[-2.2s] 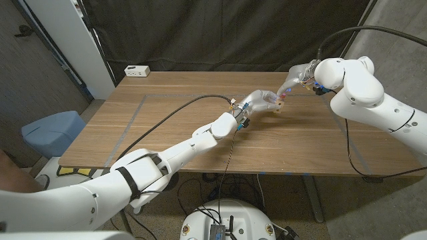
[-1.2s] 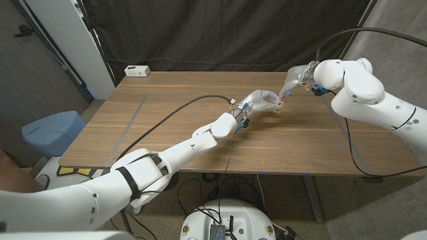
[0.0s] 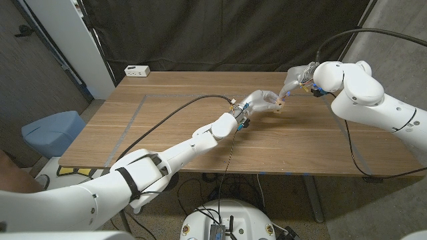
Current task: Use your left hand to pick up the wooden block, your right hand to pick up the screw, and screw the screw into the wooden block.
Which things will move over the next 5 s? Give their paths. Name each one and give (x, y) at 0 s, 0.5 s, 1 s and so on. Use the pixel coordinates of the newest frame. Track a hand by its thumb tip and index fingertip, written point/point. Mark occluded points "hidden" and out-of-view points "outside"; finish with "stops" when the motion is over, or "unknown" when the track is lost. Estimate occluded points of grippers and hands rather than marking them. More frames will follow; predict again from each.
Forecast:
right hand: (286, 96)/(279, 98) (286, 96)/(278, 98) (286, 96)/(278, 97) (287, 97)/(277, 96) (288, 97)/(275, 95) (287, 97)/(272, 93) (287, 95)/(271, 93) (286, 94)/(272, 93) (286, 94)/(276, 93) (285, 93)/(278, 94) (284, 93)/(280, 95)

